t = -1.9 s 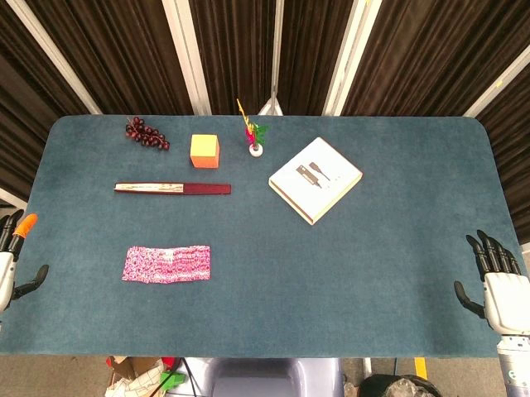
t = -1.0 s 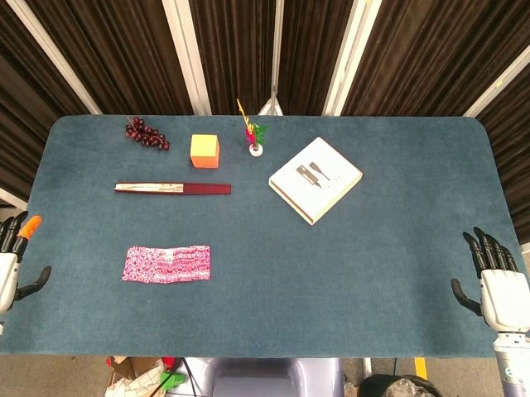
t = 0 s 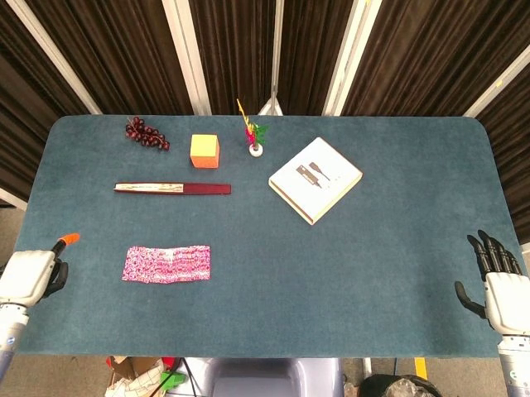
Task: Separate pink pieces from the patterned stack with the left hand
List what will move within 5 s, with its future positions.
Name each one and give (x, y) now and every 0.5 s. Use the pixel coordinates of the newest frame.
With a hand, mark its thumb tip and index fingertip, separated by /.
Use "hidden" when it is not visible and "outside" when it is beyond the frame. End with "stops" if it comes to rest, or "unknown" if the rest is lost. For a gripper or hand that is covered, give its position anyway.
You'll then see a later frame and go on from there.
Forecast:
pink patterned card: (135, 264) (135, 264) (135, 264) (135, 264) (135, 264) (134, 264) (131, 264) (130, 265) (130, 265) (128, 265) (123, 264)
left robot hand: (65, 264)/(79, 236) (91, 270)/(105, 245) (111, 275)/(125, 253) (117, 279)/(132, 259) (118, 280)/(133, 261) (117, 281)/(132, 261) (112, 282)/(127, 262) (110, 281)/(125, 260) (114, 279)/(129, 259) (115, 280)/(129, 260) (111, 279)/(125, 260)

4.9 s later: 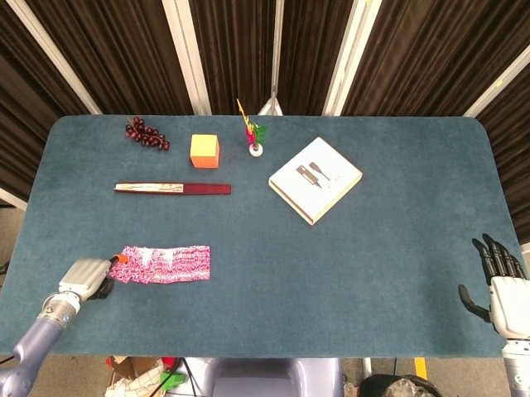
pink patterned card: (125, 265) (115, 264) (107, 263) stops
pink patterned card: (137, 265) (136, 265) (136, 265) (136, 265) (136, 265) (136, 265) (136, 265) (135, 266) (133, 269) (132, 276) (130, 287)
left robot hand: (113, 280)/(127, 260) (102, 279)/(117, 259) (96, 279)/(110, 258) (109, 278)/(125, 256) (127, 280)/(142, 258) (128, 280)/(142, 261) (127, 281)/(142, 261) (125, 284)/(140, 264) (122, 288)/(137, 267) (121, 296)/(136, 275) (118, 307)/(134, 285)

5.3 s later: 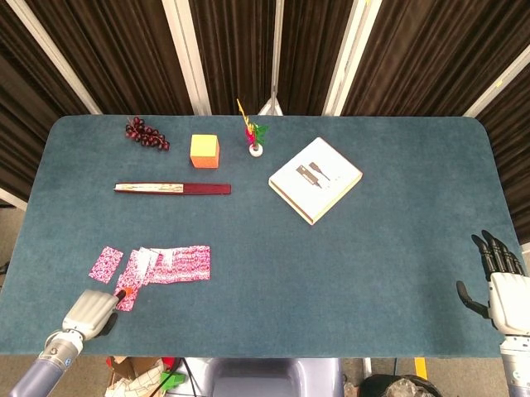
pink patterned card: (128, 293) (123, 306) (121, 310) stops
pink patterned card: (135, 269) (136, 269) (137, 270) (137, 270) (137, 270) (137, 270) (137, 269) (137, 268) (132, 263) (127, 255) (126, 251)
left robot hand: (116, 314)/(132, 292) (112, 325)/(129, 304) (110, 326)/(128, 303) (109, 313)/(128, 287) (110, 294)/(127, 270) (118, 285)/(133, 263) (124, 283)/(138, 263) (124, 280)/(138, 261) (120, 274)/(133, 256) (114, 263)/(127, 244) (114, 258)/(126, 238)

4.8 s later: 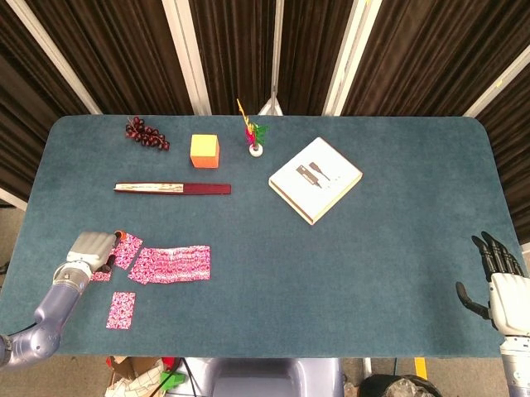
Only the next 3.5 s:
pink patterned card: (126, 251) (126, 251) (126, 251) (123, 252) (121, 238) (120, 217) stops
left robot hand: (113, 256)/(125, 236) (116, 260)/(128, 241) (119, 262)/(130, 246) (120, 255)/(128, 244) (115, 249)/(122, 236) (106, 244)/(113, 222) (104, 250)/(113, 226) (78, 256)/(92, 226)

